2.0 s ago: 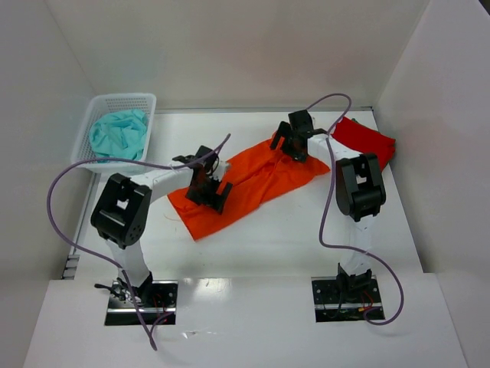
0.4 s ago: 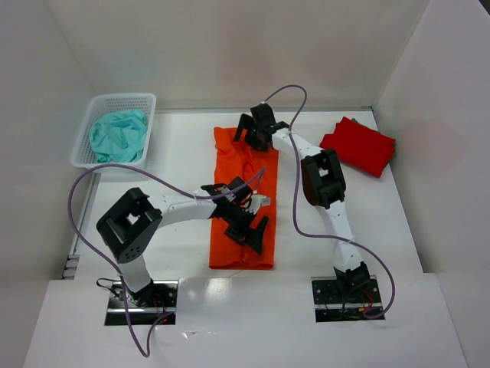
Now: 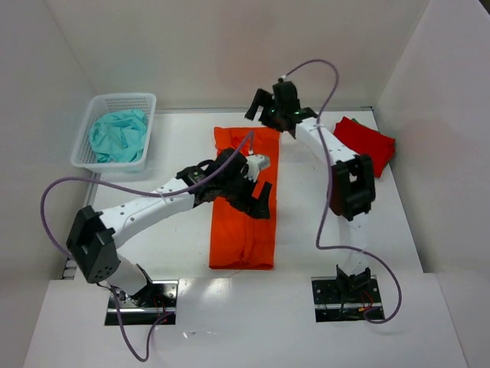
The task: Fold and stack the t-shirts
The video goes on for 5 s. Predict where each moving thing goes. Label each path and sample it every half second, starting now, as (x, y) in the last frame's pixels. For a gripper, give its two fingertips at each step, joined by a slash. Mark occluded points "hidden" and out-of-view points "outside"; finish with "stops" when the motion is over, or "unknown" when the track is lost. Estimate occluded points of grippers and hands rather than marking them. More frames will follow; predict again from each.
orange t-shirt: (244, 197) (244, 197) (244, 197) (244, 197) (244, 197) (244, 197) (244, 196) (247, 183) (247, 170) stops
robot's left gripper: (250, 207)/(269, 218) (214, 224)/(237, 227) (202, 237)/(225, 236) (201, 250)/(224, 248) (201, 261)/(222, 258) (210, 261)/(220, 260) (214, 263)/(214, 263) (228, 232)/(228, 232) (222, 194)/(222, 194) (223, 181)/(223, 181) (225, 179)/(225, 179)
robot's right gripper: (246, 116)/(266, 124) (266, 178)/(287, 186) (259, 242)/(280, 247) (265, 258)/(282, 262) (260, 258)/(273, 261) (266, 261)/(269, 261) (268, 260)/(268, 260) (272, 226)/(272, 226) (271, 191)/(271, 191) (267, 173)/(267, 173) (268, 173)/(270, 173)

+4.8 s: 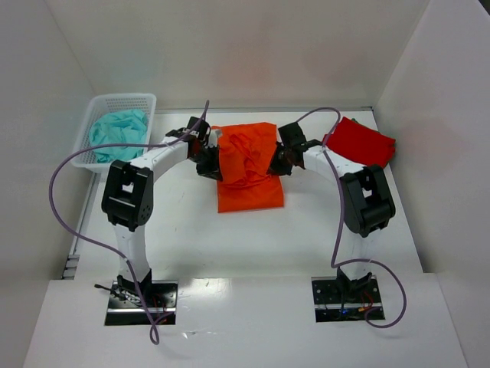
robot's left gripper: (222, 180)/(222, 180) (221, 175)/(227, 174) (207, 151)/(219, 150) (230, 188)/(230, 188) (231, 179)/(231, 179) (227, 172)/(227, 172) (217, 162)/(232, 160) (206, 202)/(224, 200) (207, 207)/(224, 204) (214, 209)/(224, 207) (220, 209)/(220, 209)
robot's right gripper: (268, 173)/(268, 173) (269, 165)/(276, 169) (280, 132)/(282, 133) (275, 172)/(275, 172) (266, 174)/(266, 174) (268, 167)/(268, 167) (265, 154)/(280, 160) (275, 191)/(293, 197) (275, 204)/(288, 209) (275, 202)/(281, 205) (275, 203)/(275, 203)

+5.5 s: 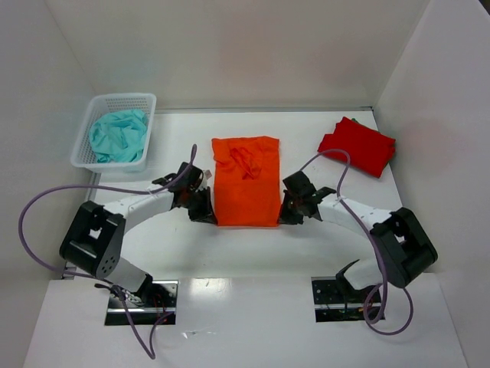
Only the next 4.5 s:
orange t-shirt: (247, 182) (241, 190) (239, 185) (239, 181) (238, 177) (236, 173) (234, 169) (236, 176) (238, 182) (240, 188)
robot's left gripper: (217, 222)/(217, 222) (209, 227)/(209, 227) (206, 200)/(206, 200) (202, 179)/(202, 179) (201, 161)/(201, 161) (201, 166)/(201, 166) (203, 191)/(203, 191) (197, 206)/(197, 206) (198, 205)/(198, 205) (203, 182)/(203, 182)
robot's right gripper: (278, 222)/(278, 222) (278, 223)/(278, 223) (276, 183)/(276, 183) (269, 162)/(269, 162) (267, 143)/(267, 143) (269, 151)/(269, 151) (266, 180)/(266, 180) (268, 190)/(268, 190) (270, 194)/(270, 194) (266, 162)/(266, 162)

